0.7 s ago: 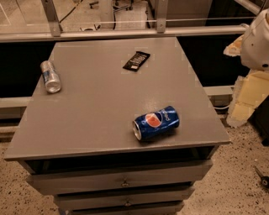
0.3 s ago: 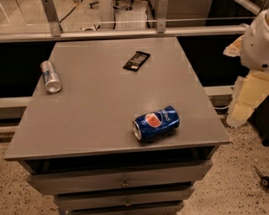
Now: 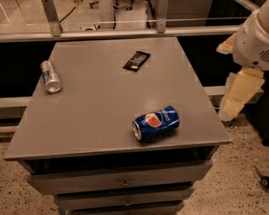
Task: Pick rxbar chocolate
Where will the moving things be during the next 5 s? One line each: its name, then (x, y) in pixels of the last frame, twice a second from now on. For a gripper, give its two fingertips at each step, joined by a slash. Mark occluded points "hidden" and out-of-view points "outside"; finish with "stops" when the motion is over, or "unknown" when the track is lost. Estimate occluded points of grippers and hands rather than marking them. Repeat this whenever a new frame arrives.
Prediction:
robot gripper: (224, 117)/(219, 50) (193, 95)/(196, 39) (182, 86)/(188, 34) (174, 82)/(183, 32) (156, 73)/(172, 29) (142, 68)/(163, 34) (132, 68)/(156, 40) (129, 69)/(151, 45) (129, 68)/(146, 50) (131, 65)/(140, 56) (134, 60)/(139, 54)

